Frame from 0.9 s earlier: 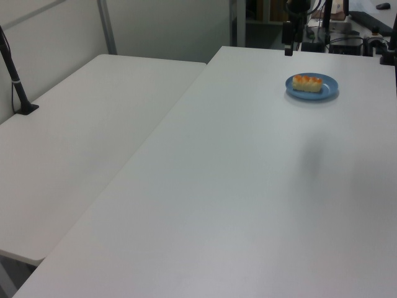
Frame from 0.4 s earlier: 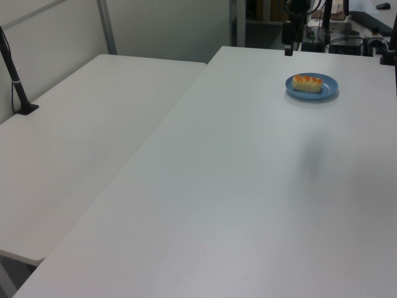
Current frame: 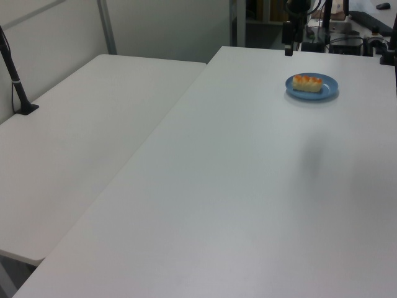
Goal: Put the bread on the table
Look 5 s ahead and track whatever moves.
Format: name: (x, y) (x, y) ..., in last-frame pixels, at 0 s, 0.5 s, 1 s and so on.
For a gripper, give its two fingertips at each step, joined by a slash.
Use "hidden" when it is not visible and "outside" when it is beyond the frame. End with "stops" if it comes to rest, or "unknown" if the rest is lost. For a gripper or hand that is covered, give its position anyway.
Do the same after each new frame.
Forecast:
bread roll: (308, 84) (308, 84) (308, 84) (308, 84) (308, 84) (308, 84) (308, 84) (304, 84) (288, 78) (263, 110) (252, 129)
gripper: (298, 43)/(289, 56) (304, 42)/(298, 54) (304, 55)/(298, 67) (307, 71)/(301, 83) (307, 77)/(301, 88) (309, 76)/(303, 87) (312, 78)/(305, 89) (309, 87)/(305, 93) (293, 81)/(290, 86) (264, 110)/(260, 118) (257, 127)/(250, 141)

